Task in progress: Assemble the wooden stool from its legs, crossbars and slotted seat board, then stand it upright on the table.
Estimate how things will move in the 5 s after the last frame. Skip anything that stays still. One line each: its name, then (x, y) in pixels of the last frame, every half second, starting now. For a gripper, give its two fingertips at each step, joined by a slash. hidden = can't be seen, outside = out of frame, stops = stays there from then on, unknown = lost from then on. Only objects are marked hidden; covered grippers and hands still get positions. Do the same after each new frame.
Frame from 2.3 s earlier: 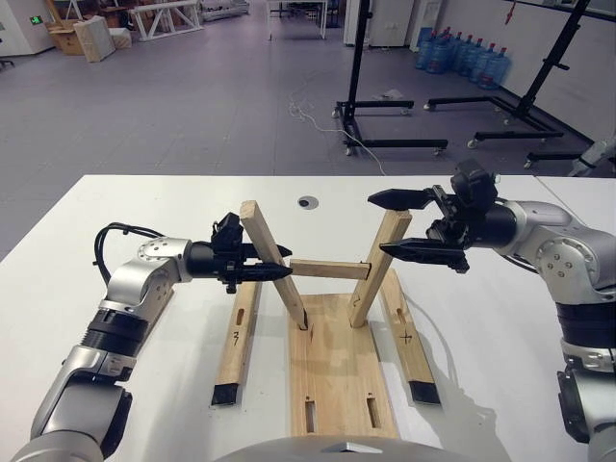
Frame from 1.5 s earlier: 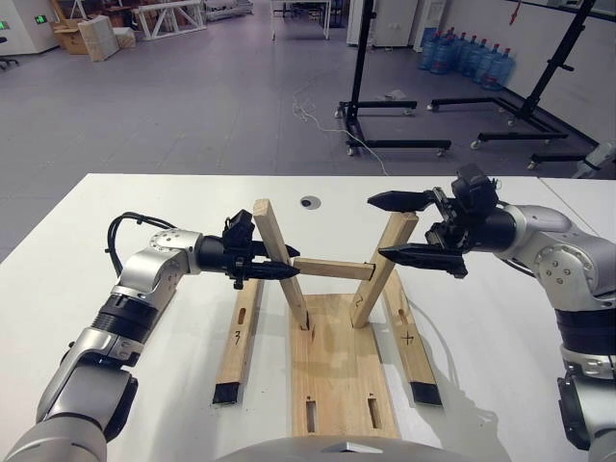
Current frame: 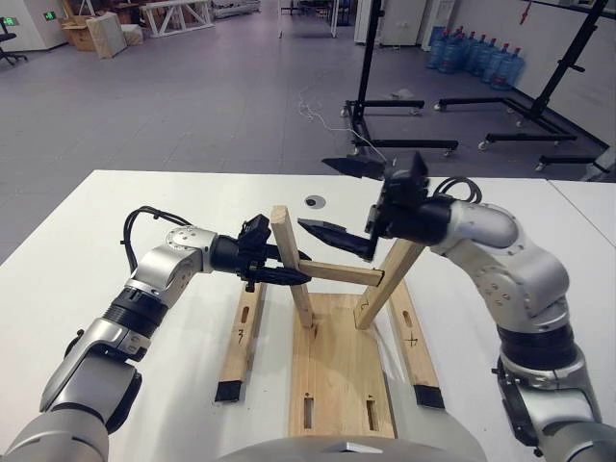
slotted wooden seat board: (340, 367) (341, 367) (344, 366) (345, 365) (346, 363) (340, 362) (320, 356) (309, 348) (303, 343) stops
wooden leg 1: (293, 266) (293, 267) (295, 268) (297, 267) (299, 265) (293, 265) (276, 259) (267, 249) (264, 243) stops
wooden leg 2: (392, 270) (393, 271) (393, 269) (395, 269) (398, 267) (392, 267) (371, 261) (358, 252) (352, 246) stops
wooden crossbar: (341, 273) (342, 275) (342, 275) (344, 276) (347, 275) (341, 275) (321, 269) (311, 259) (307, 253) stops
left gripper: (312, 279)/(311, 259) (312, 281)/(311, 261) (314, 282)/(313, 263) (316, 281)/(315, 262) (318, 279)/(318, 260) (312, 280)/(312, 260) (295, 273)/(295, 254) (282, 287)/(281, 267) (266, 294)/(262, 271) (244, 281)/(238, 254) (198, 302)/(182, 287)
right gripper: (297, 220)/(321, 160) (296, 228)/(322, 166) (307, 268)/(313, 210) (327, 264)/(332, 209) (427, 218)/(410, 194) (381, 250)/(365, 220) (341, 260)/(332, 223) (321, 248)/(325, 215) (334, 217)/(344, 191) (391, 159)/(399, 142) (383, 161)/(398, 151)

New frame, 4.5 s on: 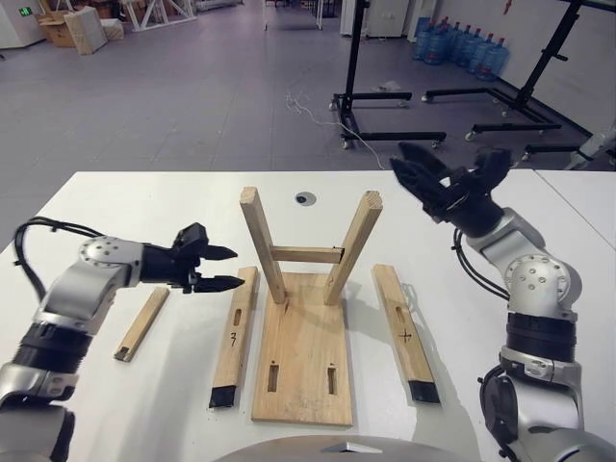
wooden crossbar: (142, 323) (144, 323) (145, 323) (161, 294) (224, 170) (290, 177) (301, 189) (306, 188) (331, 194) (395, 260) (433, 296)
left gripper: (244, 281)/(238, 254) (198, 302)/(182, 287) (161, 321)/(137, 315) (169, 299)/(150, 295) (232, 185)/(209, 171) (291, 194)/(276, 174) (298, 206)/(285, 186) (298, 207)/(284, 184) (280, 206)/(258, 176) (229, 192)/(193, 169) (205, 182)/(162, 163)
right gripper: (391, 159)/(399, 142) (383, 161)/(398, 151) (377, 163)/(397, 158) (388, 162)/(397, 155) (399, 155)/(377, 143) (299, 157)/(314, 162) (300, 151)/(314, 158) (318, 145)/(327, 150) (346, 152)/(355, 156) (401, 225)/(412, 227) (435, 266)/(447, 267)

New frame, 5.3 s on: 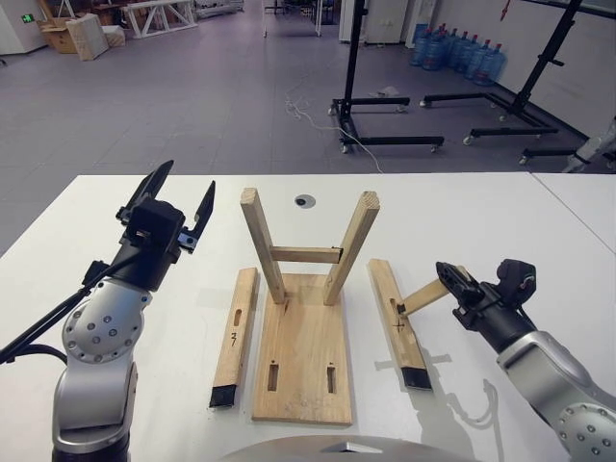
wooden crossbar: (432, 291) (428, 284) (424, 280) (424, 282) (422, 283) (420, 285) (419, 282) (419, 276) (417, 269) stops
wooden leg 4: (398, 322) (398, 322) (398, 322) (398, 322) (398, 321) (399, 321) (403, 318) (410, 310) (412, 304) stops
left gripper: (215, 180)/(173, 160) (221, 183)/(181, 162) (226, 185)/(188, 164) (226, 185)/(187, 163) (227, 185)/(189, 164) (231, 189)/(193, 167) (232, 191)/(194, 169) (231, 191)/(194, 169) (232, 188)/(195, 167) (227, 190)/(190, 170) (220, 188)/(182, 168)
right gripper: (437, 263)/(449, 264) (433, 256)/(444, 257) (429, 251)/(440, 253) (427, 254)/(438, 255) (425, 255)/(436, 256) (422, 257)/(433, 258) (417, 254)/(429, 254) (414, 249)/(424, 248) (403, 256)/(418, 253) (398, 249)/(426, 242) (399, 187)/(434, 175)

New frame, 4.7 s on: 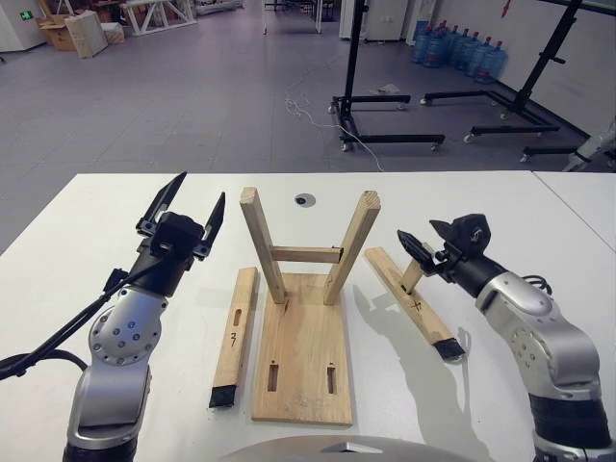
wooden crossbar: (417, 269) (417, 269) (402, 277) (376, 301) (376, 301) (376, 297) (411, 207) (479, 114) (494, 190) (468, 219) (445, 221)
wooden leg 4: (413, 303) (413, 303) (411, 300) (415, 292) (415, 292) (414, 288) (418, 216) (383, 136) (312, 207) (291, 257) (281, 256)
left gripper: (224, 192)/(187, 171) (218, 186)/(179, 166) (227, 191)/(191, 170) (230, 199)/(196, 179) (227, 208)/(192, 189) (226, 211)/(190, 194) (213, 196)/(181, 185) (214, 209)/(206, 184) (249, 260)/(264, 205) (277, 270)/(294, 215) (281, 259)/(294, 211)
right gripper: (398, 230)/(430, 220) (400, 158)/(436, 145) (380, 211)/(412, 203) (394, 226)/(425, 224) (414, 287)/(441, 279) (426, 318)/(448, 310) (428, 258)/(436, 256) (421, 218)/(404, 220) (414, 304)/(385, 304) (406, 327)/(380, 333) (389, 324)/(363, 328)

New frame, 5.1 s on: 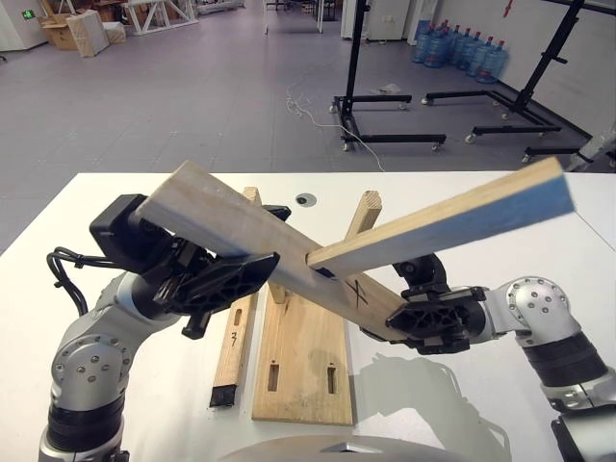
slotted wooden seat board: (304, 345) (304, 345) (304, 345) (304, 345) (304, 345) (306, 343) (310, 338) (314, 333) (314, 325) stops
wooden leg 1: (264, 245) (264, 245) (264, 245) (264, 245) (264, 245) (265, 244) (269, 240) (273, 237) (272, 231) stops
wooden leg 2: (352, 247) (352, 247) (352, 247) (352, 247) (352, 247) (353, 246) (355, 242) (356, 238) (355, 231) stops
wooden crossbar: (307, 254) (307, 254) (307, 254) (307, 254) (307, 254) (308, 253) (312, 249) (315, 245) (314, 239) stops
wooden crossbar: (441, 220) (346, 261) (316, 313) (308, 316) (307, 327) (306, 326) (316, 337) (326, 347) (328, 339) stops
wooden leg 4: (279, 254) (237, 275) (240, 317) (236, 319) (239, 330) (239, 329) (248, 336) (257, 343) (259, 336) stops
left gripper: (280, 255)/(292, 210) (248, 276)/(250, 239) (253, 316)/(250, 283) (249, 316)/(246, 285) (252, 326)/(249, 296) (252, 330)/(249, 299) (263, 346)/(261, 311) (273, 363)/(272, 323) (231, 339)/(229, 303) (230, 307)/(200, 296) (243, 345)/(218, 327)
right gripper: (386, 322)/(360, 326) (400, 267)/(388, 276) (397, 254)/(398, 259) (394, 262)/(397, 265) (391, 271)/(393, 274) (387, 282)/(390, 284) (381, 286)/(384, 287) (375, 291)/(379, 290) (373, 296)/(377, 295) (373, 315)/(378, 313) (375, 329)/(370, 324)

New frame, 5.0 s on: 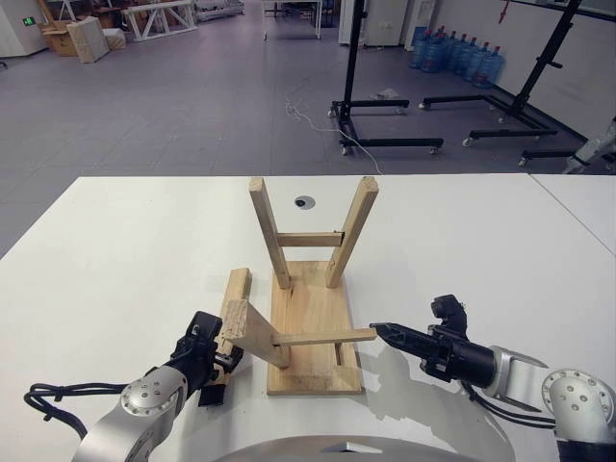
slotted wooden seat board: (314, 325) (314, 325) (314, 325) (314, 325) (314, 325) (314, 325) (314, 325) (314, 325) (312, 327) (313, 320) (315, 312)
wooden leg 1: (272, 231) (272, 231) (272, 231) (272, 231) (272, 231) (272, 231) (272, 231) (272, 231) (272, 232) (274, 227) (280, 220)
wooden crossbar: (324, 338) (324, 338) (326, 339) (326, 339) (326, 339) (326, 339) (326, 339) (326, 339) (323, 342) (325, 334) (324, 321)
wooden leg 3: (227, 335) (212, 313) (175, 195) (261, 178) (300, 185) (354, 170) (419, 258) (403, 277) (392, 291) (390, 301) (392, 299)
wooden leg 4: (257, 335) (257, 335) (257, 335) (257, 335) (257, 335) (257, 335) (257, 335) (257, 335) (253, 336) (257, 328) (259, 311)
left gripper: (243, 345)/(218, 327) (225, 315)/(200, 310) (180, 217)/(158, 207) (248, 217)/(233, 193) (263, 229)/(250, 199) (237, 217)/(225, 190) (167, 215)/(149, 194) (176, 226)/(158, 208) (187, 233)/(170, 216) (193, 239)/(175, 221) (193, 242)/(174, 225)
right gripper: (375, 329)/(370, 324) (372, 340)/(374, 329) (353, 257)/(347, 244) (291, 207)/(284, 181) (278, 189)/(274, 173) (328, 180)/(324, 161) (400, 268)/(395, 248) (385, 285)/(377, 265) (376, 302)/(368, 279) (371, 318)/(365, 290) (371, 316)/(368, 288)

